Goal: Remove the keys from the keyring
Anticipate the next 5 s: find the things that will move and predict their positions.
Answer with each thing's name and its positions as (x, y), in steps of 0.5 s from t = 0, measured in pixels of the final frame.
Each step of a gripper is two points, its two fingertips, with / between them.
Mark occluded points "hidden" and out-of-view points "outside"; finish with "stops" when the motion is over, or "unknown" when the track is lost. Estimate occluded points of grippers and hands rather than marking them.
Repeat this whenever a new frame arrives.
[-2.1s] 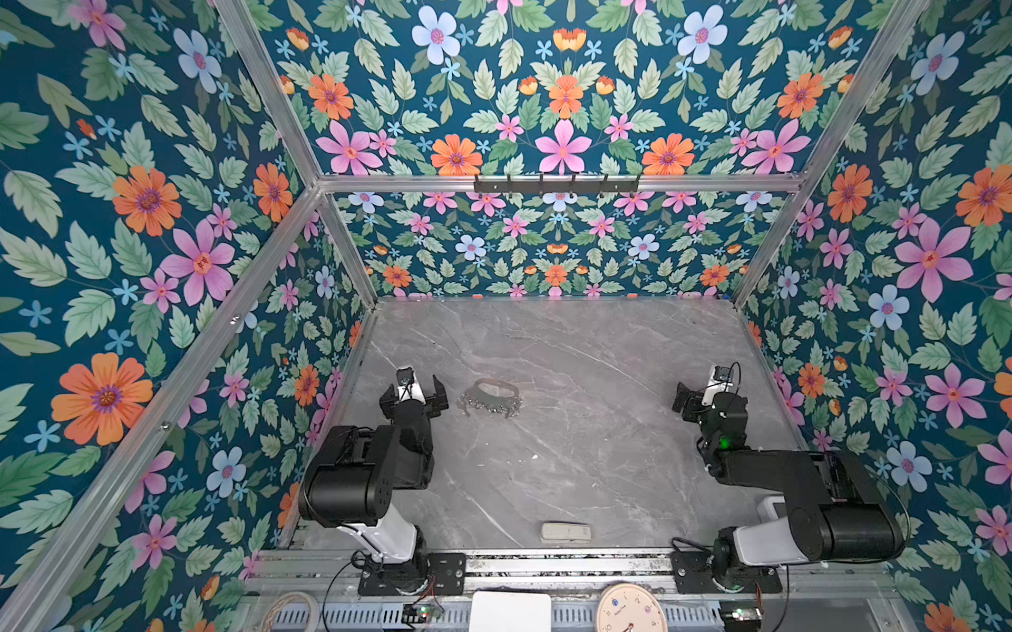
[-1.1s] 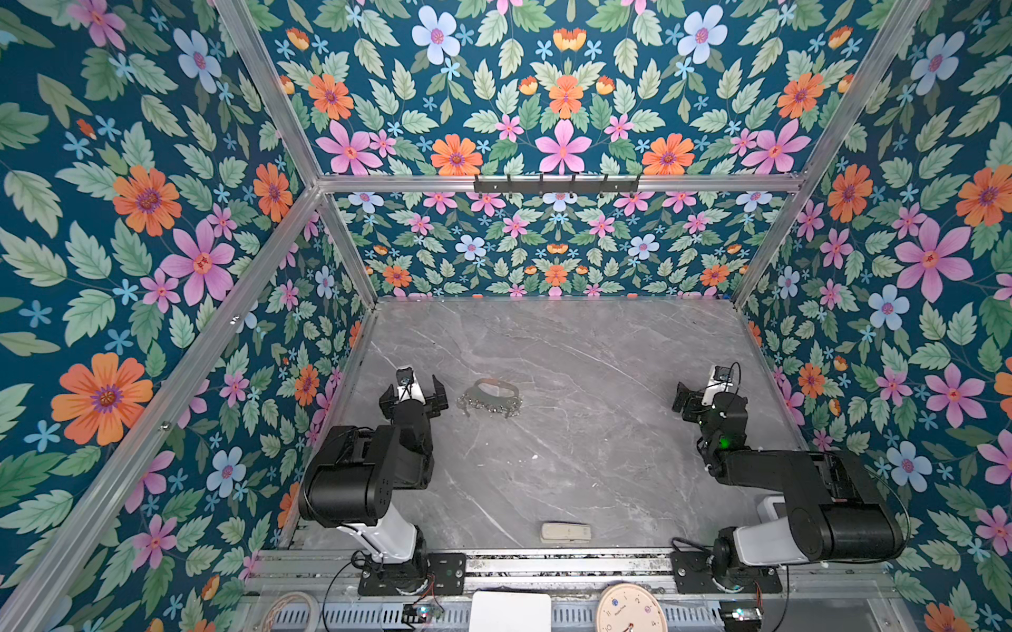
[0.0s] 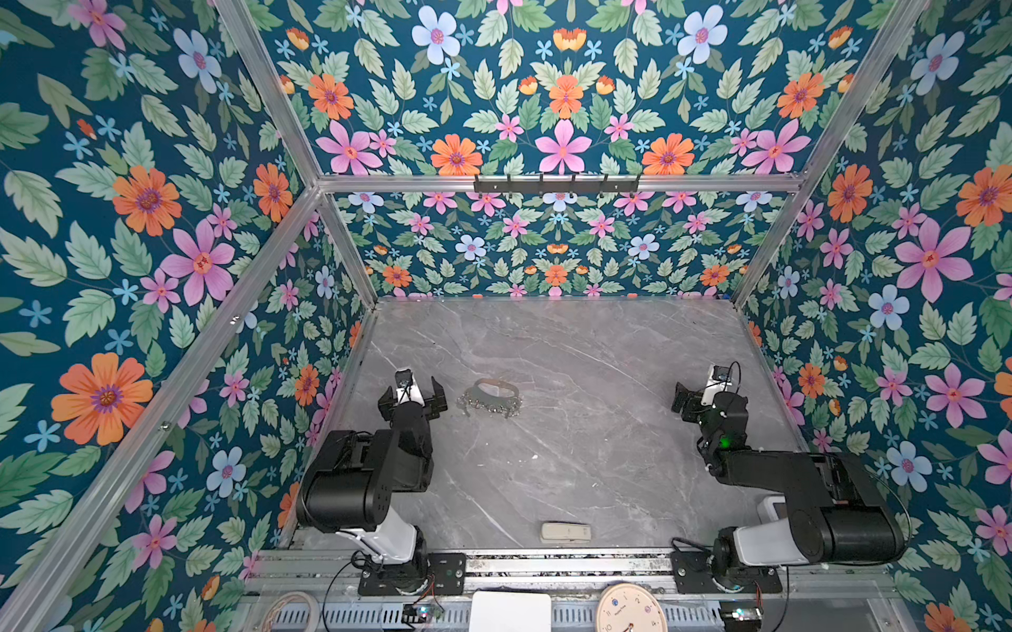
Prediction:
large metal keyring plate with small rings and key: (492, 397) (492, 397) (492, 397) (492, 397) (492, 397) (492, 397) (492, 397) (492, 397) (494, 398) (506, 408) (513, 415)
robot's left gripper: (389, 388)/(428, 379) (364, 376)/(404, 357) (362, 378)/(387, 347) (434, 378)/(454, 363) (446, 401)/(462, 389) (465, 377)/(483, 369) (483, 383)/(503, 381) (471, 360)/(489, 356) (472, 383)/(489, 377) (488, 410)/(505, 402) (508, 406)/(526, 400)
robot's right gripper: (680, 385)/(717, 392) (691, 361)/(730, 371) (691, 369)/(712, 394) (626, 378)/(649, 388) (598, 396)/(616, 400) (596, 398)/(613, 402) stops

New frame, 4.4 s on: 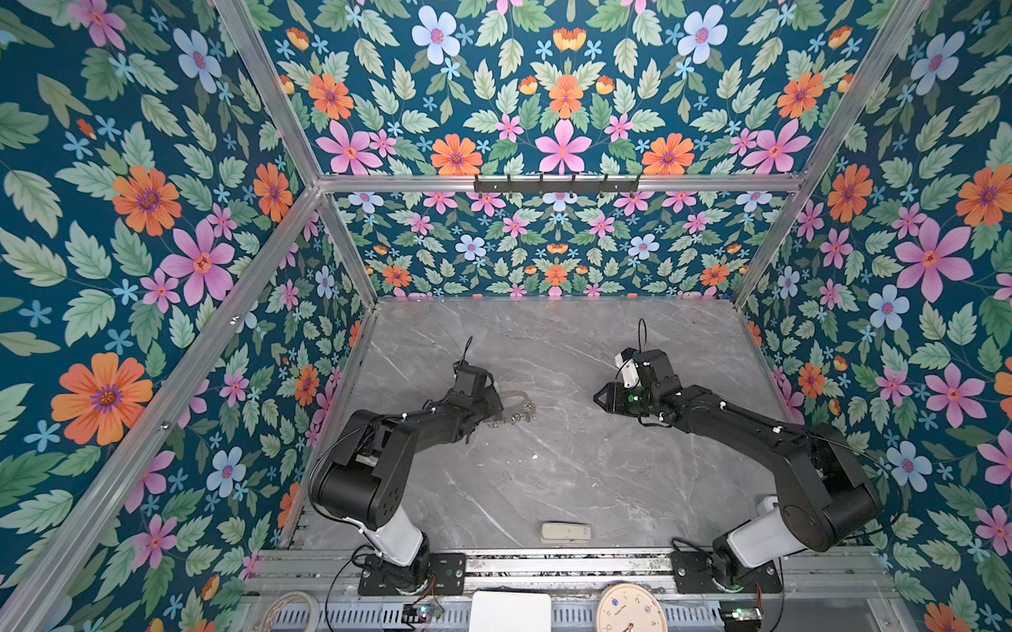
large metal keyring plate with small rings and key: (504, 406) (512, 413) (519, 421) stops
robot's left gripper: (481, 405)/(498, 397) (505, 413)/(523, 406) (537, 406)/(554, 406) (552, 415)/(563, 415) (555, 416)/(561, 416) (559, 416)/(560, 416) (553, 407)/(553, 407) (537, 401)/(539, 401) (512, 402)/(527, 398) (469, 424)/(482, 418) (479, 428)/(487, 425)

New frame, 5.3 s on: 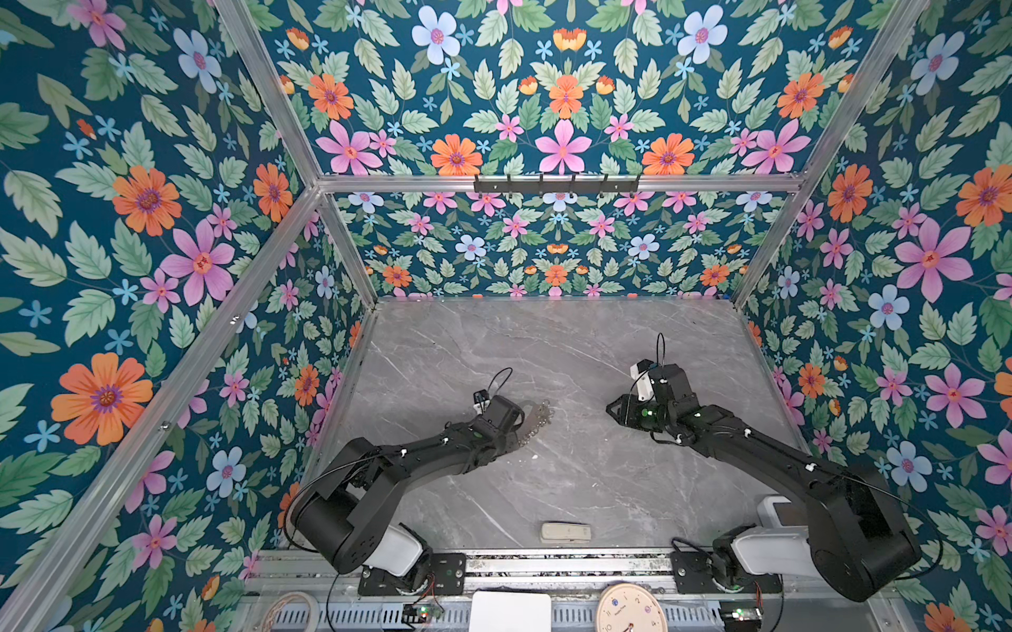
large metal keyring plate with small rings and key: (523, 422) (525, 425) (525, 427) (525, 427) (525, 427) (525, 427) (526, 426) (538, 420) (557, 412) (565, 412) (566, 417)
robot's left gripper: (498, 441)/(505, 438) (494, 442)/(508, 438) (524, 396)/(540, 398) (542, 390)/(553, 393) (544, 400)/(551, 402) (546, 399)/(551, 401) (548, 401)/(548, 401) (549, 395)/(549, 395) (555, 388)/(555, 388) stops
robot's right gripper: (607, 409)/(618, 412) (607, 408)/(617, 410) (608, 408)/(618, 410) (608, 409)/(618, 411) (608, 409)/(618, 411) (608, 409)/(618, 412) (608, 410)/(618, 412) (600, 404)/(611, 406) (588, 395)/(596, 394) (579, 389)/(582, 386) (576, 396)/(580, 392)

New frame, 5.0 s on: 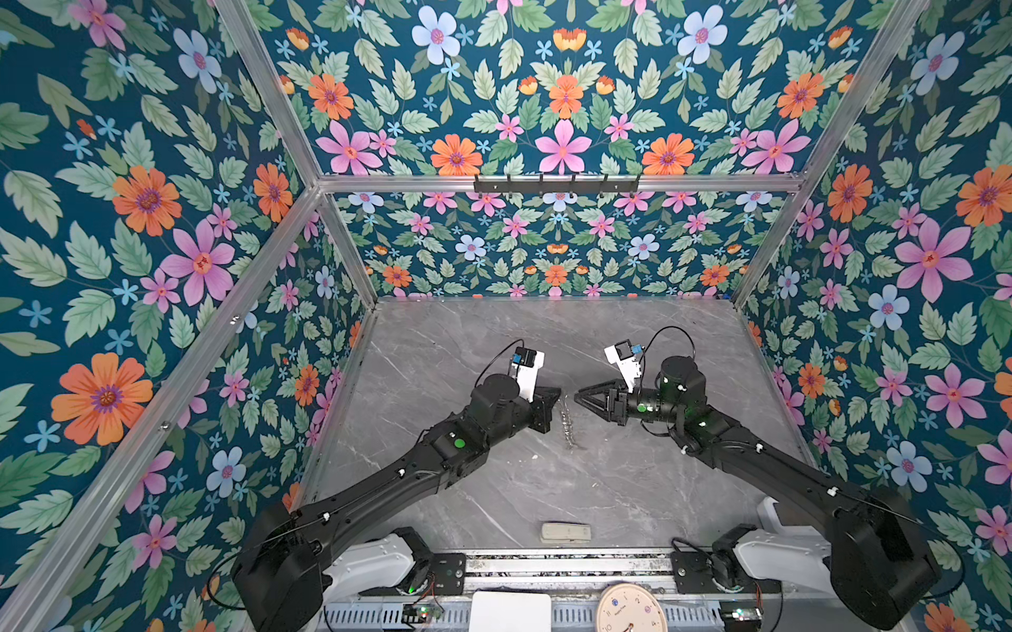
large metal keyring plate with small rings and key: (564, 419) (549, 401) (557, 414) (560, 416) (560, 415) (556, 412) (558, 412) (565, 416) (569, 418) (575, 420) (584, 422)
robot's right gripper: (575, 397)/(579, 393) (571, 384)/(577, 380) (565, 386)/(572, 380) (558, 393)/(566, 384) (555, 394)/(561, 385) (557, 389)/(561, 383) (560, 391)/(562, 386) (563, 389)/(564, 386) (565, 387)/(566, 387) (574, 389)/(574, 388) (582, 386)/(582, 385)

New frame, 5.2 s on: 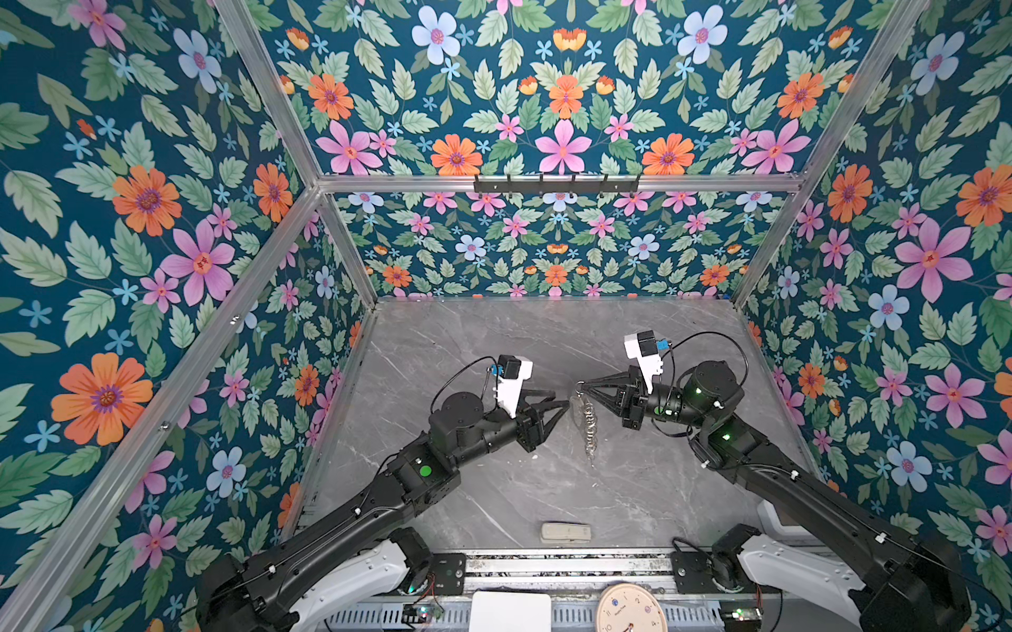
robot's left gripper: (556, 395)/(569, 404) (565, 387)/(575, 396) (572, 392)/(577, 396) (577, 393)/(577, 393) (569, 396)/(569, 396) (570, 391)/(570, 391) (571, 389)/(571, 389) (560, 379)/(569, 391) (551, 385)/(567, 398) (566, 391)/(582, 405) (573, 377)/(585, 391)

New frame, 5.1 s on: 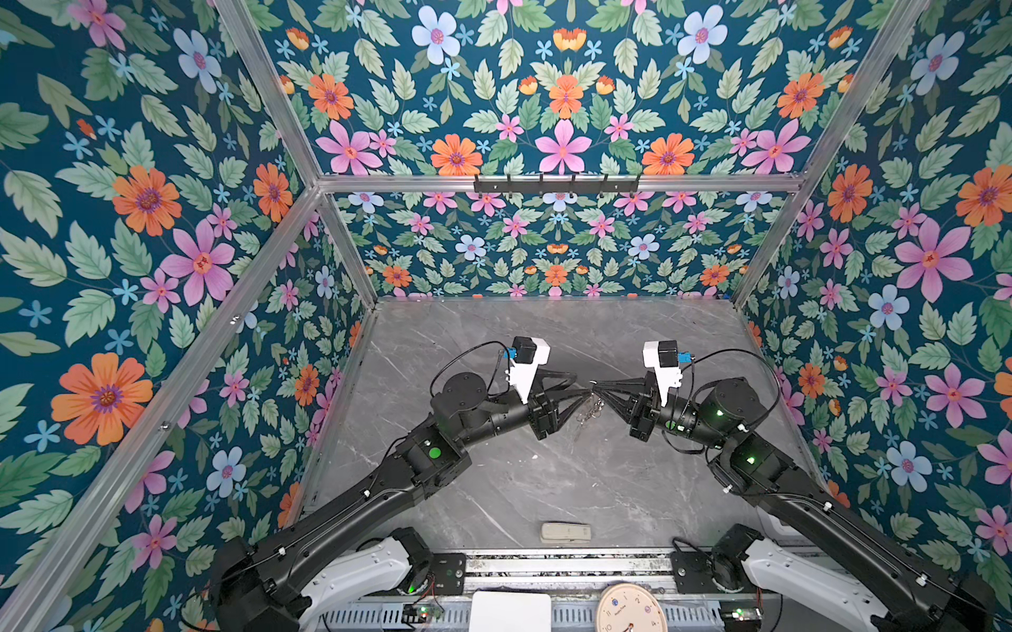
large metal keyring plate with small rings and key: (588, 404) (588, 409) (584, 415) (596, 409) (585, 424) (583, 438) (590, 438) (585, 439) (590, 433) (590, 424) (587, 417)
robot's left gripper: (577, 376)/(588, 391) (584, 381)/(591, 389) (587, 386)/(587, 386) (587, 388)/(587, 388) (587, 401)/(587, 401) (590, 411)/(590, 411) (589, 412)/(589, 412) (588, 413)/(588, 413) (574, 386)/(584, 401) (548, 372)/(566, 387) (554, 371)/(573, 385)
robot's right gripper: (594, 386)/(594, 386) (594, 387)/(595, 386) (594, 386)/(594, 385) (602, 407)/(607, 392) (608, 404)/(609, 394) (601, 407)/(600, 400) (597, 408)/(597, 403) (591, 411)/(591, 409) (592, 402)/(592, 401) (593, 384)/(593, 384) (595, 377)/(595, 376)

